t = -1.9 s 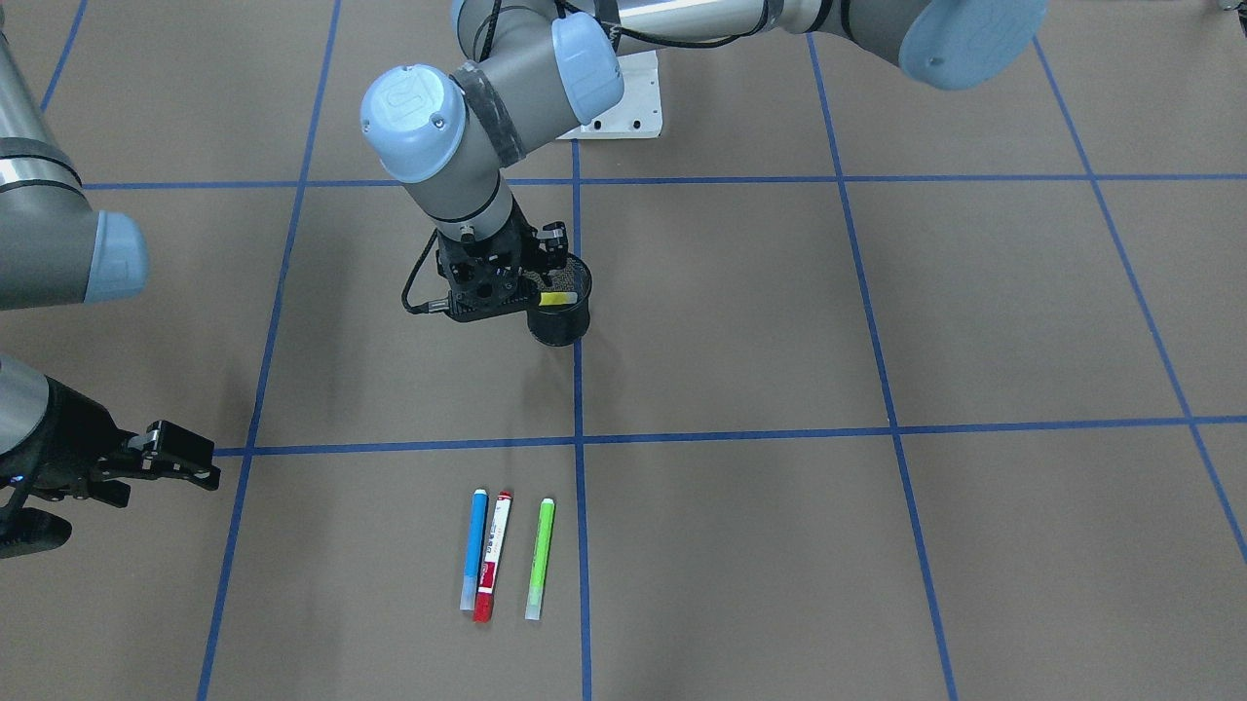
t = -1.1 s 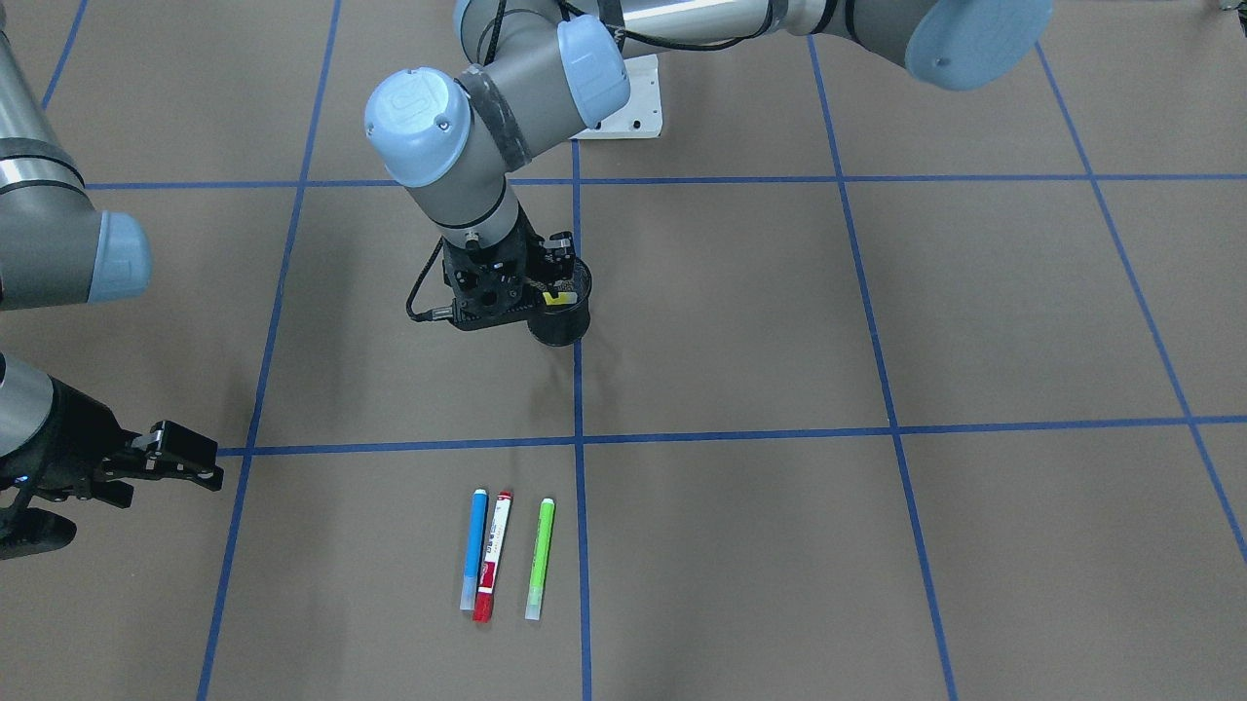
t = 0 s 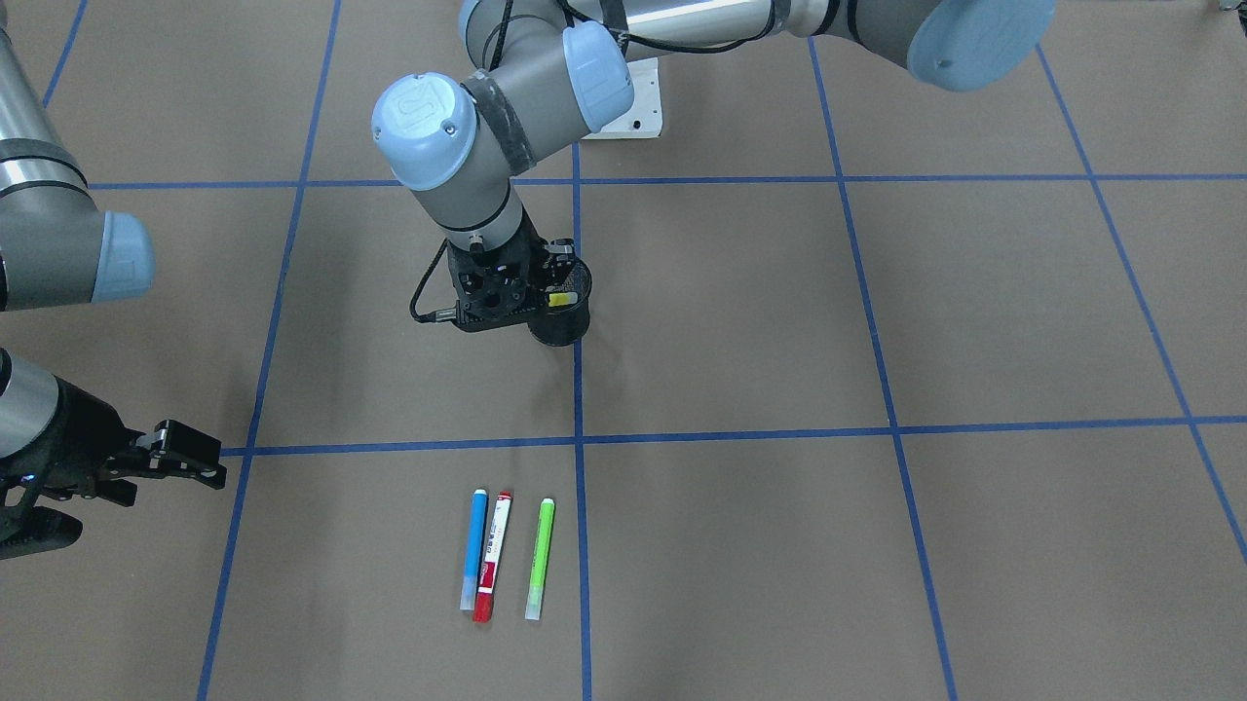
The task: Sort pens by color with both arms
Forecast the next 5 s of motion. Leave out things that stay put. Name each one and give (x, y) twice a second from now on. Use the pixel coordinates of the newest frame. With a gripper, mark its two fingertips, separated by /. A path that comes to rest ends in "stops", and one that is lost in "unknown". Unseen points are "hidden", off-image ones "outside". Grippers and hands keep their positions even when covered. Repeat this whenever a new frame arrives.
yellow highlighter pen: (555, 298) (549, 293) (548, 287) (556, 277) (564, 267) (580, 338) (603, 474) (611, 530) (609, 536) (608, 540) (609, 528)
robot's left gripper: (546, 296)/(526, 300) (538, 293)/(525, 295) (537, 281)/(522, 283) (566, 248)/(550, 248) (574, 233)/(556, 232) (594, 326)/(576, 322) (623, 452)/(605, 448) (663, 538)/(645, 533) (633, 528)/(619, 524) (627, 515)/(612, 511) (650, 511)/(585, 490)

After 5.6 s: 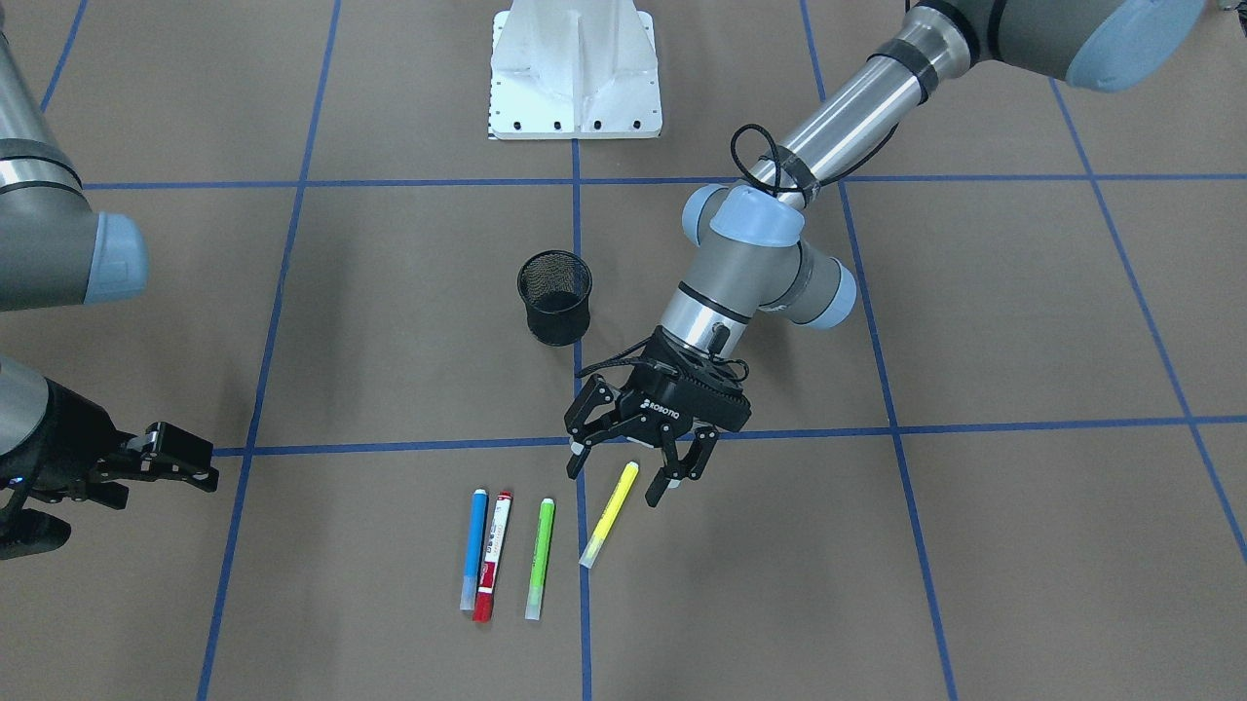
robot's left gripper: (646, 503)/(573, 476) (698, 470)/(619, 443) (861, 412)/(773, 386) (1134, 390)/(1033, 358) outside outside outside outside outside stops
robot's right gripper: (212, 484)/(127, 501) (139, 492)/(50, 510) outside outside outside outside outside outside outside stops

